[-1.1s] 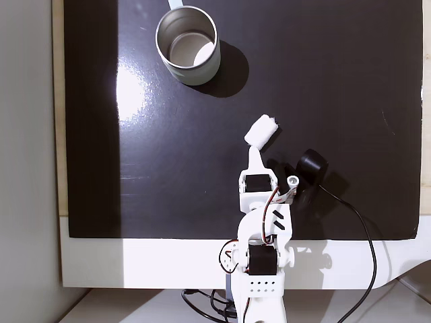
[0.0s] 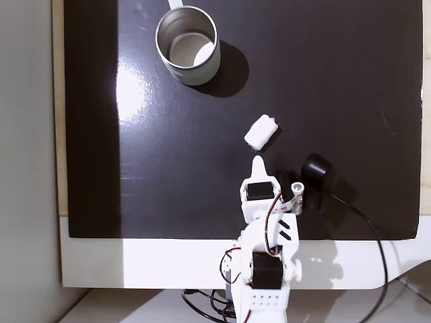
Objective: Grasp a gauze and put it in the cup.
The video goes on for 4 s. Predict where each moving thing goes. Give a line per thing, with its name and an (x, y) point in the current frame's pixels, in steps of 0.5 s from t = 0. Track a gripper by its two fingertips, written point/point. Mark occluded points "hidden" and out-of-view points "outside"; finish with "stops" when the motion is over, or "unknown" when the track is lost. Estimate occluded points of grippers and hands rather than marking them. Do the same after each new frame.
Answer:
gripper: (263, 158)/(263, 158) (286, 151)/(277, 137) (296, 146)/(274, 121) (274, 144)/(250, 121) (267, 142)/(261, 136) (269, 129)/(266, 125) (248, 85)/(243, 80) (209, 52)/(206, 46) (183, 39)/(180, 33)

